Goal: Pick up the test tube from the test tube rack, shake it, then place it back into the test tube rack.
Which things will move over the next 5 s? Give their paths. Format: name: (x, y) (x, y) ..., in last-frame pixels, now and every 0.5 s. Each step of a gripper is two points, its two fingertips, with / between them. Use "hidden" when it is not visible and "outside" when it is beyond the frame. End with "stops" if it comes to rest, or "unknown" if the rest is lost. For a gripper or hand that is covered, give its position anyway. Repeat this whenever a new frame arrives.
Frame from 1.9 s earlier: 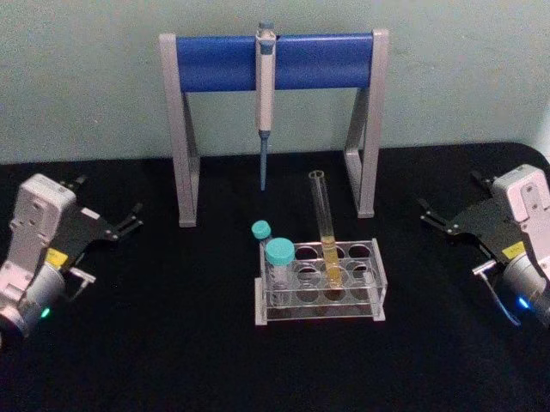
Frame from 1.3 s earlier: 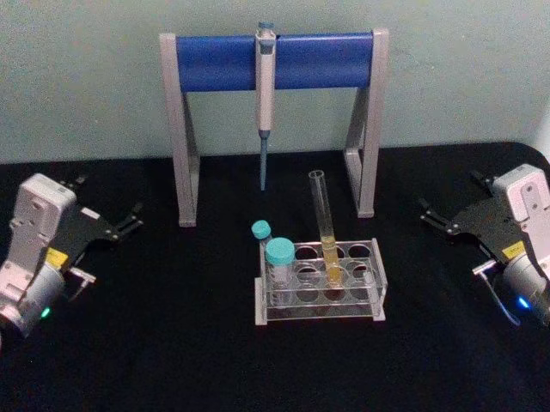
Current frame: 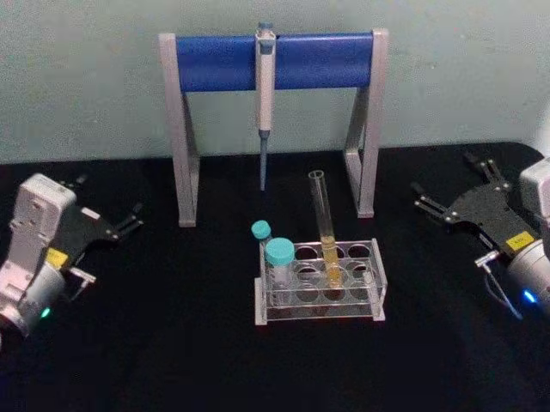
glass test tube with yellow liquid: (327, 232) (327, 232) (327, 232) (327, 232) (327, 232) (327, 232) (327, 232) (327, 232) (327, 231) (328, 230) (332, 214)
robot's right gripper: (405, 189)/(453, 160) (349, 209)/(391, 170) (309, 218)/(345, 179) (300, 215)/(334, 180) (294, 222)/(327, 187) (294, 221)/(325, 187) (294, 221)/(326, 186) (296, 216)/(321, 189) (306, 208)/(315, 198) (307, 207)/(314, 199) (311, 196)/(319, 188)

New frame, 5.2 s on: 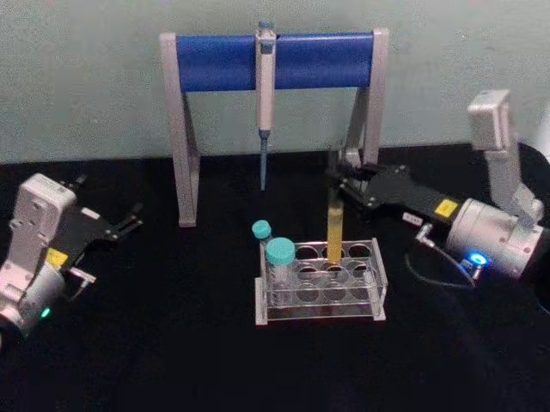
glass test tube with yellow liquid: (335, 203) (363, 149) (366, 150) (350, 167) (354, 195) (385, 175) (370, 130) (377, 140) (384, 150) (383, 157) (351, 154)
robot's right gripper: (320, 176)/(328, 168) (351, 126)/(361, 118) (353, 127)/(363, 119) (337, 133)/(346, 124) (340, 168)/(346, 157) (363, 155)/(371, 143) (355, 110)/(366, 101) (335, 143)/(341, 134) (372, 176)/(379, 165) (367, 130)/(376, 120) (338, 120)/(346, 112)

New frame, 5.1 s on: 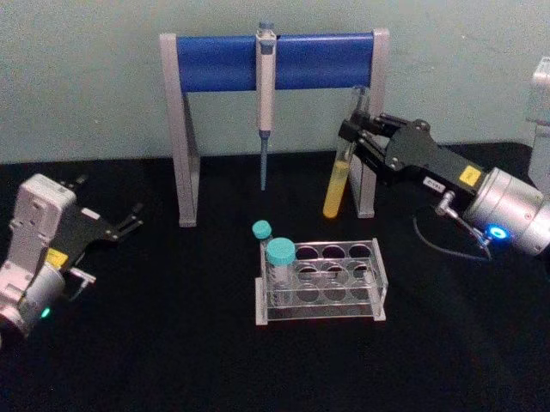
glass test tube with yellow liquid: (345, 153) (376, 191) (391, 160) (357, 148) (365, 185) (378, 173) (370, 175) (361, 179) (353, 187) (346, 201) (341, 213)
robot's right gripper: (334, 128)/(342, 119) (363, 165)/(369, 155) (373, 134)/(383, 124) (346, 121)/(355, 113) (356, 158)/(362, 148) (366, 151)/(373, 142) (358, 153)/(365, 143) (348, 157)/(355, 147) (341, 165)/(348, 156) (331, 180)/(338, 171) (325, 195)/(331, 186)

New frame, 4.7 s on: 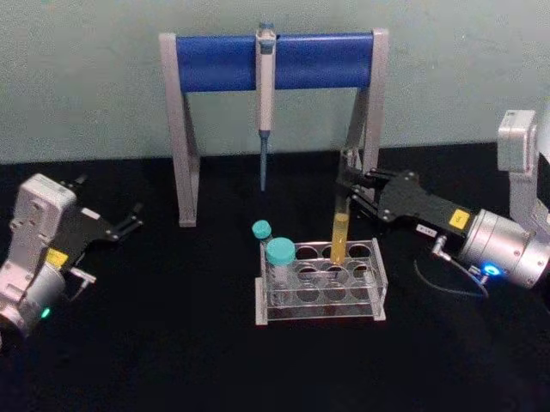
glass test tube with yellow liquid: (343, 207) (340, 217) (336, 227) (335, 232) (336, 234) (336, 235) (336, 233) (330, 231) stops
robot's right gripper: (328, 186)/(335, 177) (323, 198)/(329, 189) (319, 206)/(325, 197) (320, 209)/(326, 201) (319, 212)/(326, 203) (321, 212)/(328, 203) (321, 211)/(327, 203) (317, 214)/(328, 199) (311, 222)/(334, 191) (310, 225)/(337, 189) (350, 155)/(393, 124)

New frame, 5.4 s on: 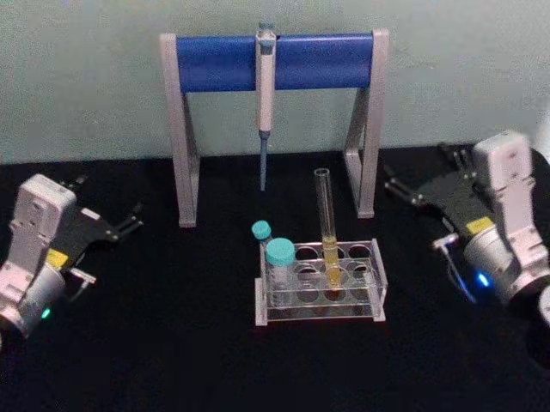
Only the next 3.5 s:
robot's right gripper: (378, 175)/(429, 152) (382, 210)/(430, 189) stops

